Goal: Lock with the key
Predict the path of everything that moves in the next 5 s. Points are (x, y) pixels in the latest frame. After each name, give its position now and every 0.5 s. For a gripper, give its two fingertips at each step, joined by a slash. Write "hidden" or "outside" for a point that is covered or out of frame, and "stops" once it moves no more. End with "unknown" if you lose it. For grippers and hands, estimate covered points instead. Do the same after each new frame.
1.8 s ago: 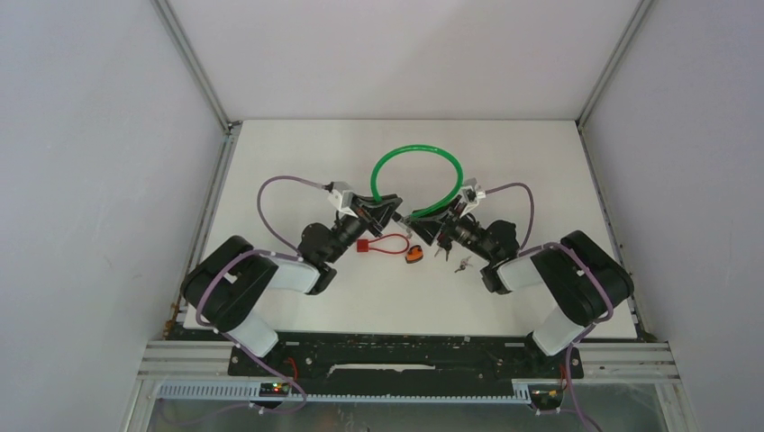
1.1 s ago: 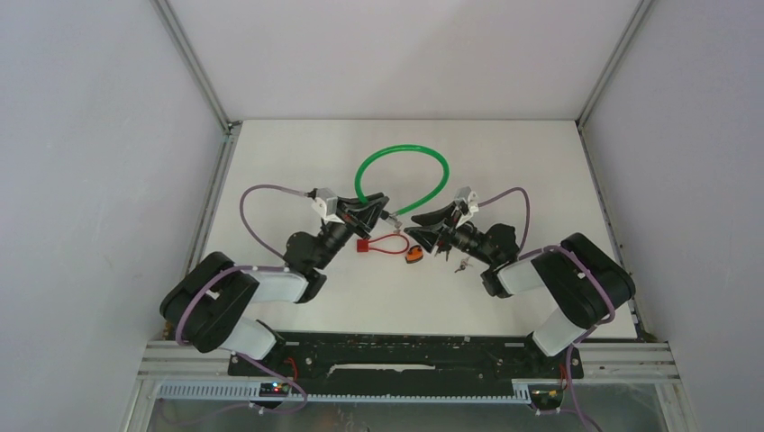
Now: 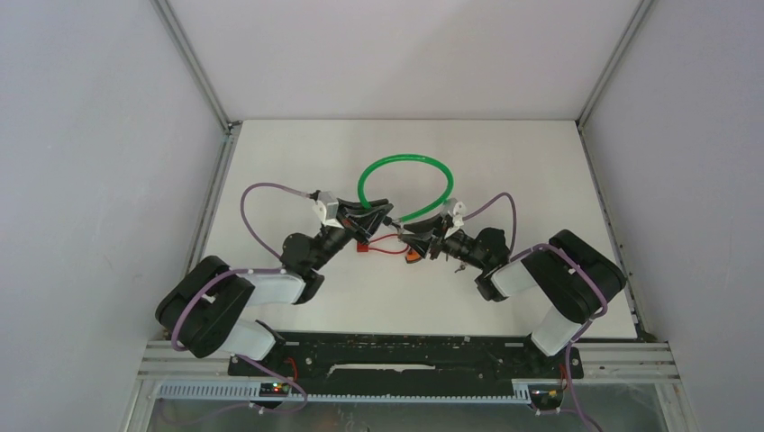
green cable lock: (405, 190) (403, 190) (405, 197) (406, 201) (405, 193) (395, 179) (394, 177) (395, 178) (396, 178) (398, 177) (402, 180)
robot's left gripper: (390, 202)/(392, 204) (390, 203)/(392, 204) (389, 201)/(390, 202) (391, 202)/(393, 203) (390, 199)/(391, 201) (380, 191)/(382, 192) (382, 192)/(384, 193) (386, 195)/(387, 196) (386, 195)/(387, 196) (386, 196)/(388, 197) (391, 199)/(392, 200)

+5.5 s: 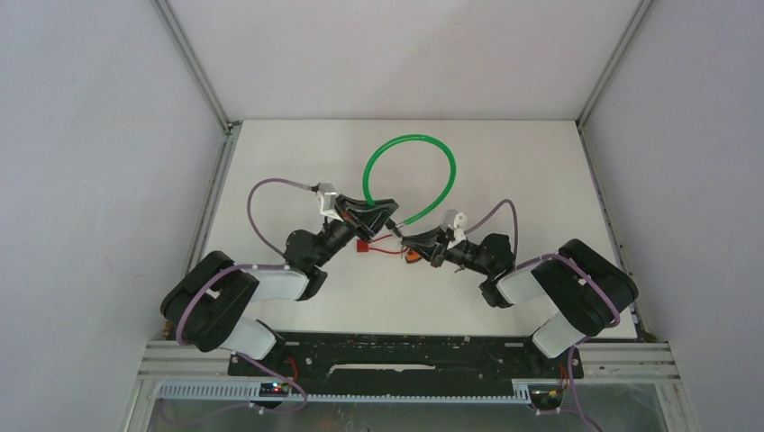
robot's right gripper: (401, 238)/(401, 238) (402, 236)/(405, 231) (401, 237)/(405, 229) (403, 234)/(413, 219) (404, 232)/(407, 226) (404, 232)/(405, 230) (404, 236)/(405, 233) (404, 237)/(409, 227) (407, 230)/(414, 219) (409, 223)/(416, 213) (414, 215)/(418, 210)

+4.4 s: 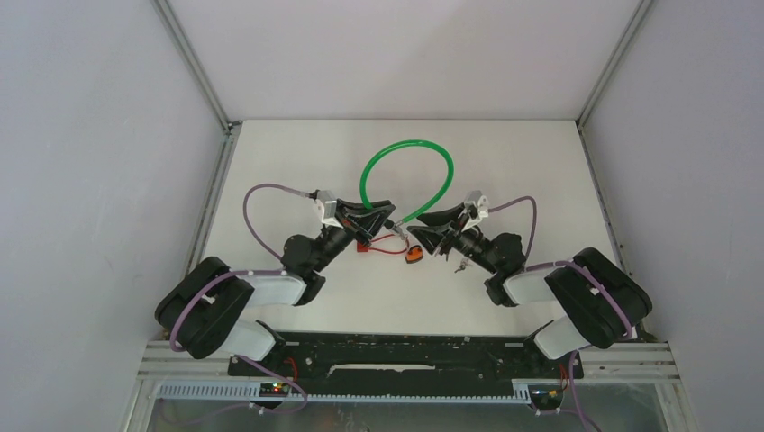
robot's right gripper: (409, 224)/(416, 214) (413, 217)/(418, 210) (415, 214)/(417, 211) (409, 214)/(411, 211) (405, 213)/(407, 210) (404, 218)/(410, 210) (405, 229)/(409, 218) (404, 236)/(408, 224) (402, 237)/(406, 225) stops

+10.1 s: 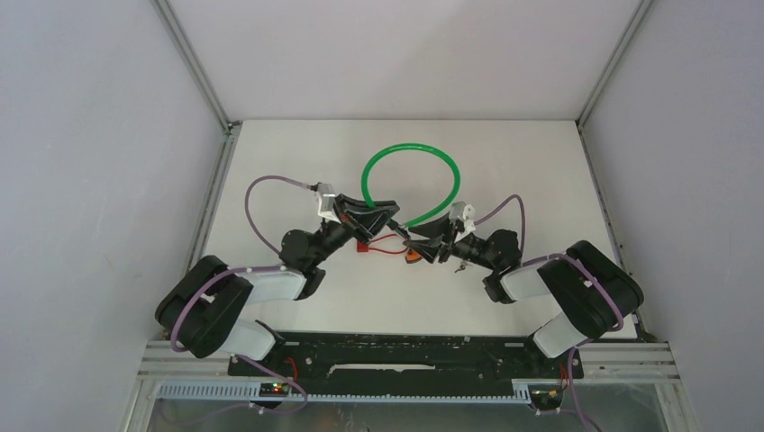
robot's left gripper: (397, 203)/(398, 205) (397, 205)/(398, 206) (397, 204)/(398, 206) (397, 205)/(399, 206) (397, 204)/(398, 206) (396, 204)/(397, 206) (395, 203)/(396, 204) (393, 200)/(394, 202) (392, 199)/(393, 201) (389, 195)/(390, 196) (386, 192)/(388, 193)

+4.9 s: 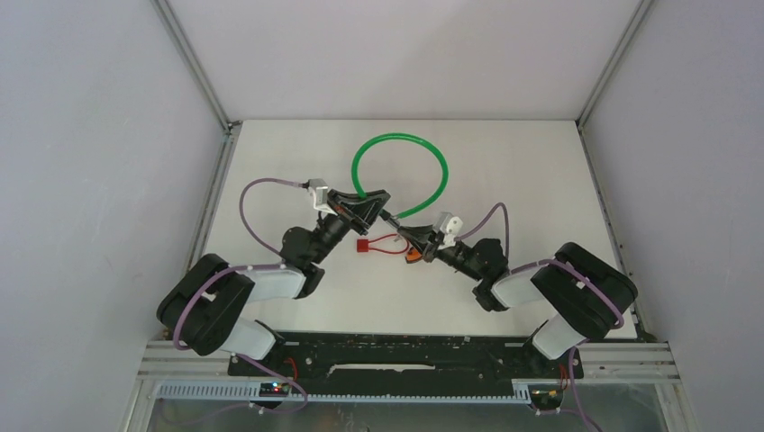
green cable lock: (399, 177) (398, 177) (398, 176) (398, 174) (415, 179) (423, 182) (430, 185) (428, 186) (414, 178) (414, 180) (414, 185)
black-headed key bunch: (396, 227) (398, 223) (399, 223) (399, 225) (409, 229) (418, 232) (425, 233) (423, 232) (410, 228) stops
robot's left gripper: (386, 192)/(388, 193) (387, 192)/(388, 193) (386, 191)/(388, 192) (387, 192)/(389, 193) (402, 198)/(403, 199) (411, 198)/(412, 199) (417, 202)/(417, 204) (411, 197)/(413, 198) (400, 196)/(401, 197) stops
robot's right gripper: (399, 226)/(399, 226) (401, 224)/(401, 224) (406, 224)/(414, 217) (407, 232)/(419, 214) (410, 228)/(422, 211) (422, 215)/(425, 212) (434, 218)/(435, 216) (433, 224)/(443, 213) (408, 240)/(417, 224) (409, 235)/(414, 227) (408, 231)/(408, 231)

